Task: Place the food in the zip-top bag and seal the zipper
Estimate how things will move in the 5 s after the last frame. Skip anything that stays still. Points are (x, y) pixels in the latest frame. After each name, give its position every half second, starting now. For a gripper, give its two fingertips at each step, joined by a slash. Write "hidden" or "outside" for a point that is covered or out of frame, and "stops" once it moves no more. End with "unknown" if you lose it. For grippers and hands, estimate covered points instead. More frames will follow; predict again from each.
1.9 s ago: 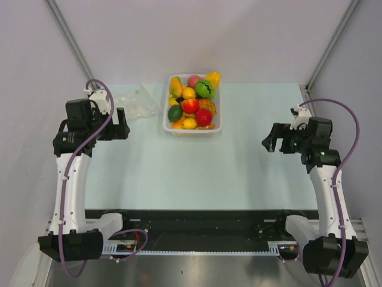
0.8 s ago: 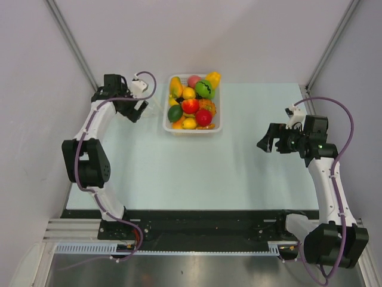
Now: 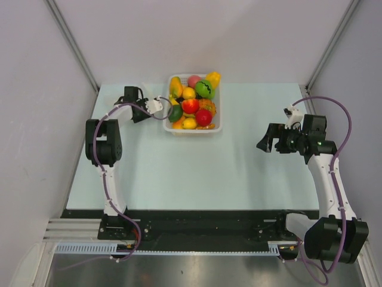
clear dotted zip-top bag: (137, 104) (131, 85) (161, 101) (193, 116) (204, 122) (207, 125) (222, 135) (247, 151) (261, 162) (232, 155) (246, 153)
robot's left gripper: (138, 111)/(141, 118) (128, 109)/(128, 109) (159, 119)/(159, 119) (199, 141)/(199, 141) (205, 142)/(205, 142) (206, 144)/(206, 144) (204, 141)/(208, 155) (210, 134)/(221, 151) (214, 142)/(227, 150) (224, 150)/(235, 155) (227, 147)/(238, 151)
robot's right gripper: (258, 145)/(275, 145) (259, 141)/(276, 139) (260, 121)/(274, 121) (246, 123)/(252, 125) (240, 124)/(243, 126) (234, 124)/(236, 126) (240, 125)/(240, 125) (282, 140)/(282, 140) (255, 148)/(255, 148) (244, 142)/(244, 142) (248, 146)/(248, 146)

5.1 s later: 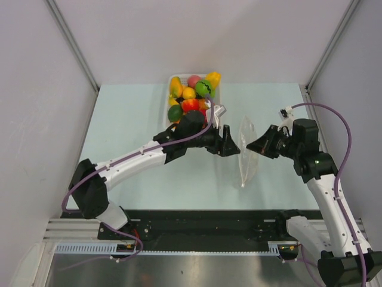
clear dotted zip-top bag: (248, 153) (237, 151) (239, 153) (245, 157) (260, 162) (257, 160) (255, 159) (251, 158) (251, 159) (251, 160) (253, 161)
red-orange toy apple: (190, 106) (190, 106) (190, 106) (190, 106) (190, 106) (190, 106) (190, 106) (198, 111) (225, 131) (241, 150) (247, 152)
robot's left gripper: (229, 147)/(240, 151) (223, 143)/(223, 143) (212, 144)/(214, 145) (196, 114)/(212, 122) (181, 105)/(199, 111) (181, 100)/(198, 105) (184, 104)/(199, 108) (186, 97)/(199, 100) (217, 118)/(228, 126) (233, 145)/(242, 153) (224, 133)/(237, 145)
robot's right gripper: (248, 146)/(248, 146) (256, 148)/(256, 148) (262, 152)/(262, 152) (262, 150)/(262, 150) (264, 149)/(264, 149) (256, 145)/(256, 145) (253, 145)/(253, 145) (249, 146)/(249, 146) (251, 150)/(251, 150) (254, 150)/(254, 150) (255, 149)/(255, 149)

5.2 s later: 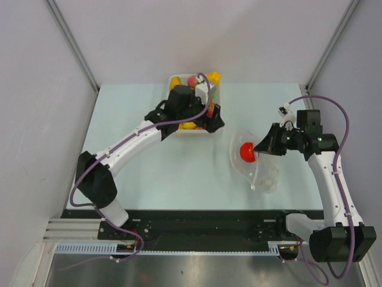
red-orange toy apple: (248, 152) (257, 164) (253, 164) (253, 164) (251, 164) (255, 163) (255, 163) (255, 163) (255, 163) (256, 162) (259, 161)
round red toy fruit: (205, 117) (205, 117) (206, 111) (239, 116) (241, 150) (248, 162) (248, 162) (248, 162) (248, 162) (248, 164) (249, 169)
dark green avocado: hidden hidden hidden hidden (175, 113) (175, 113) (175, 113) hidden hidden (242, 132) (246, 165)
robot's left gripper: (209, 113)/(224, 124) (194, 114)/(208, 124) (198, 111)/(209, 118) (240, 120)/(248, 132) (233, 138)/(245, 151) (178, 99)/(194, 107) (166, 112)/(182, 117) (171, 112)/(184, 117) (179, 111)/(190, 115) (240, 131)/(248, 142) (238, 137)/(251, 151)
robot's right gripper: (255, 149)/(255, 149) (252, 148)/(252, 148) (251, 146)/(251, 146) (255, 147)/(255, 147) (261, 148)/(261, 148) stops

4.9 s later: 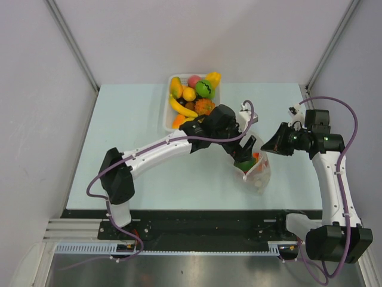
dark green avocado: (245, 164) (251, 167) (251, 167) stops
green striped toy watermelon: (204, 89) (204, 89) (204, 89) (204, 89) (204, 89) (233, 97) (250, 139) (254, 152) stops
robot's left gripper: (239, 144)/(252, 158) (204, 85)/(222, 90) (193, 87)/(211, 91) (195, 86)/(212, 91) (197, 89)/(208, 93) (230, 98)/(243, 109) (239, 132)/(253, 145) (195, 86)/(213, 93) (169, 82)/(185, 84) (171, 85)/(187, 86) (174, 86)/(185, 87)

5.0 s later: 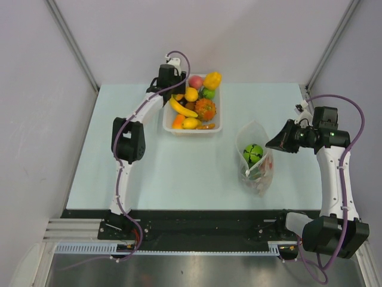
orange-green mango: (177, 88) (182, 74) (224, 120) (245, 141) (247, 145) stops
robot's left gripper: (174, 86)/(185, 87) (178, 70)/(189, 71) (234, 120)/(243, 125) (242, 139)/(251, 141) (236, 129)/(254, 133) (186, 90)/(204, 94) (181, 91)/(198, 95) (180, 90)/(196, 94) (186, 91)/(196, 94) (184, 70)/(202, 75) (182, 91)/(198, 95)

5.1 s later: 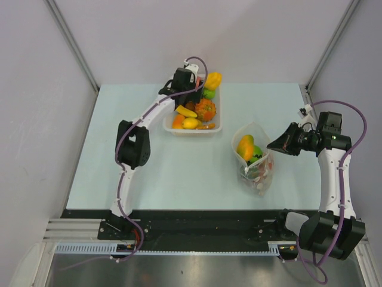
round yellow citrus fruit: hidden hidden (188, 104) hidden (189, 105) (189, 105) (189, 105) (189, 105) (195, 108) (245, 132) (253, 169)
robot's left gripper: (181, 92)/(198, 97) (182, 95)/(193, 98) (192, 84)/(199, 87) (237, 128)/(240, 133) (188, 88)/(203, 93) (178, 96)/(193, 99) (181, 102)/(196, 104) (182, 106)/(197, 107) (187, 105)/(198, 107) (240, 129)/(247, 141) (243, 157)/(249, 175)

